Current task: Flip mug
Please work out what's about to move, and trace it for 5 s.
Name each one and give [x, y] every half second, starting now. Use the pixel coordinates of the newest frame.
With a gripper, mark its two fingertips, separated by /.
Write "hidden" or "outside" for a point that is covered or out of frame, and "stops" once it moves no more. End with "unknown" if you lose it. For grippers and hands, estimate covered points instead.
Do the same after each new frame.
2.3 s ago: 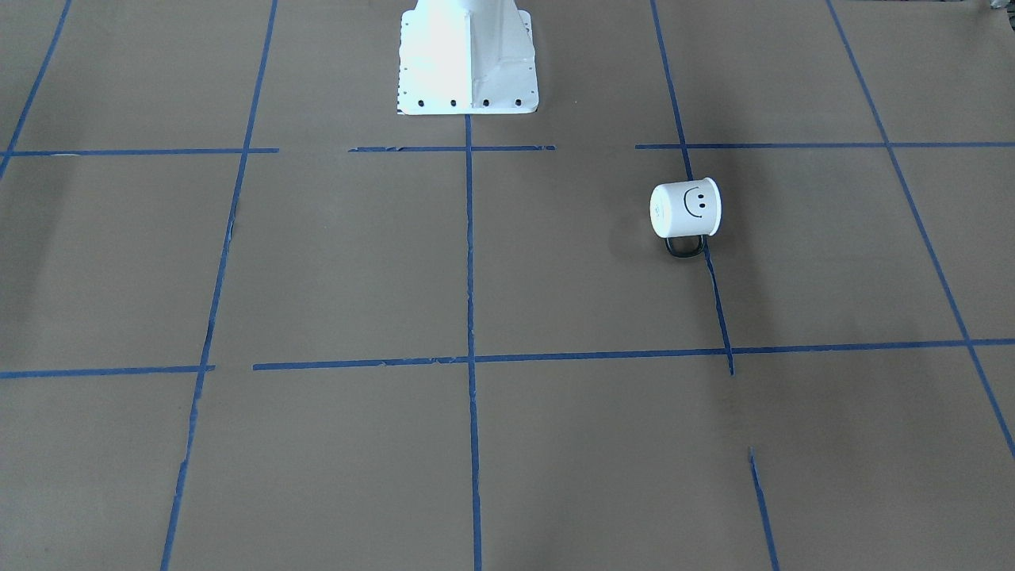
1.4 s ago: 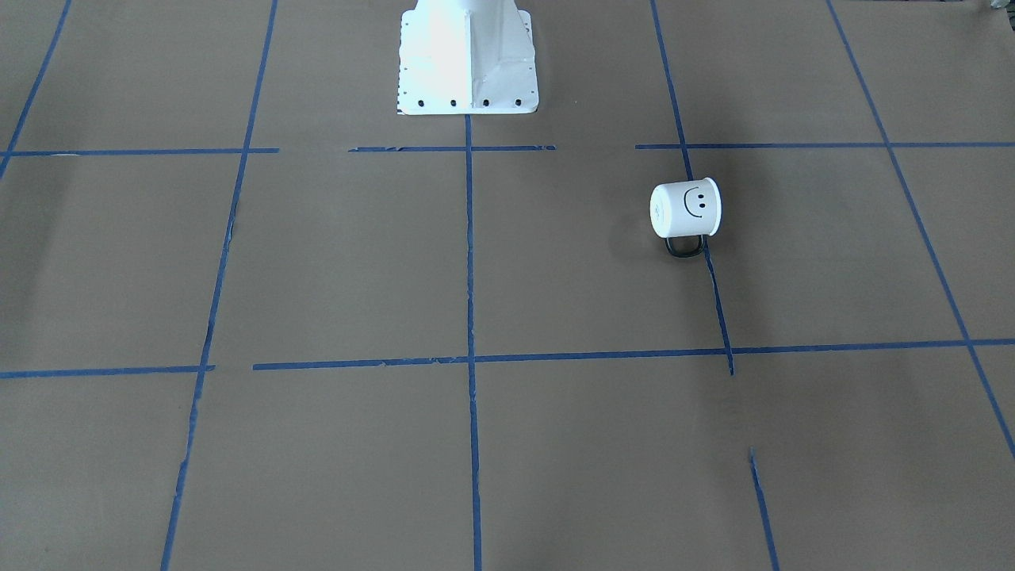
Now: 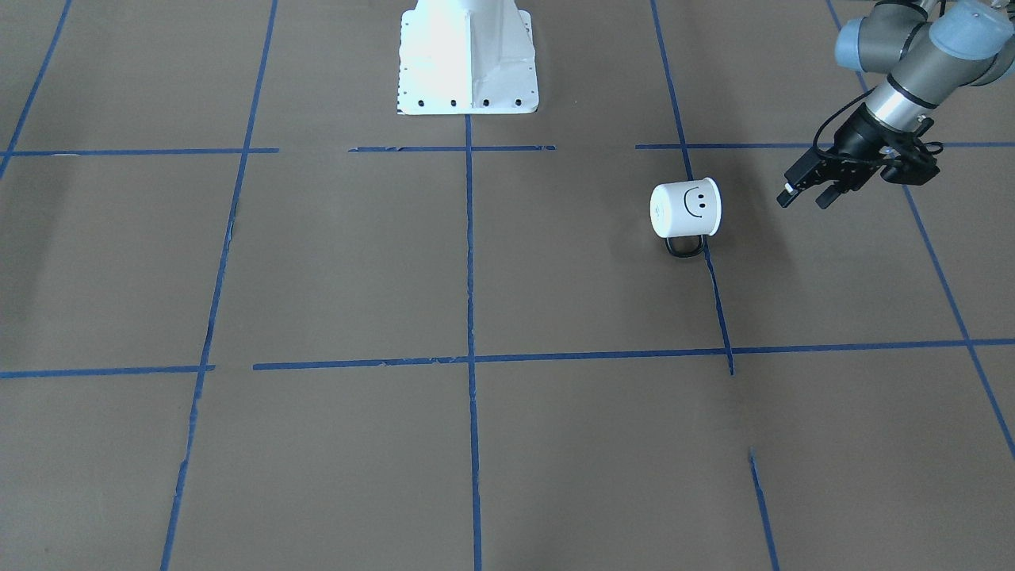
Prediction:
white smiley mug with black handle: [685, 211] [685, 211] [685, 211] [685, 211] [684, 211] [673, 206] [646, 197] [588, 240] [525, 272] [466, 246] [486, 250]
robot's left gripper: [818, 208]/[781, 205] [775, 190]/[751, 181] [746, 207]/[728, 196] [716, 212]/[705, 195] [699, 215]/[691, 196] [667, 191]/[664, 184] [636, 184]/[636, 182] [591, 228]/[589, 227] [503, 272]/[501, 273] [428, 240]/[424, 242] [452, 246]/[448, 247]

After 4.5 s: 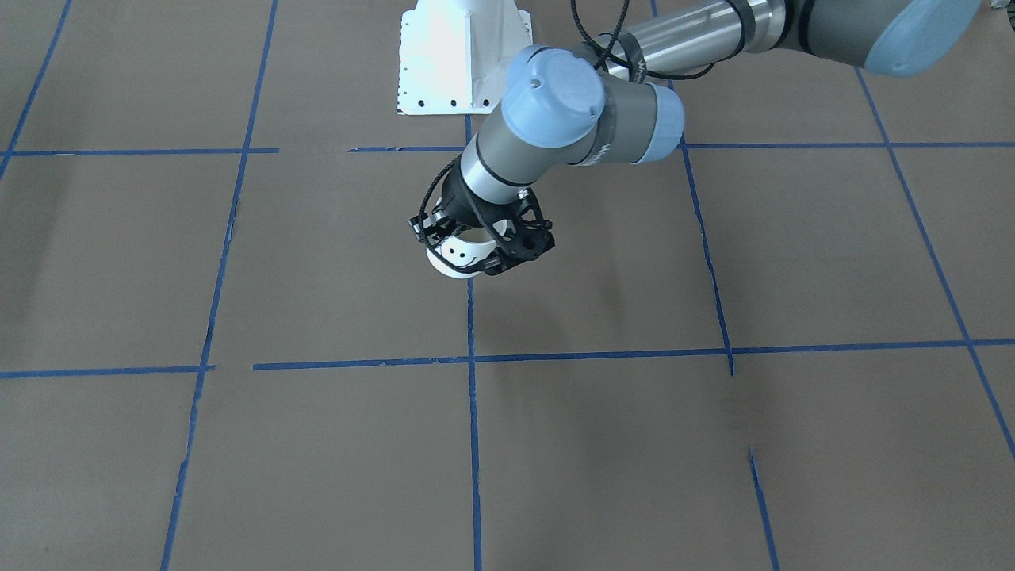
white smiley mug with black handle: [465, 246] [485, 249] [492, 253] [487, 255] [479, 254] stops
robot's left gripper: [429, 240]/[425, 242] [450, 245]/[446, 246] [465, 259]/[461, 260] [452, 253]/[448, 253] [448, 252]/[429, 254] [469, 228]/[407, 233] [630, 229]/[565, 225] [897, 261]/[823, 247] outside/[1008, 204] outside outside

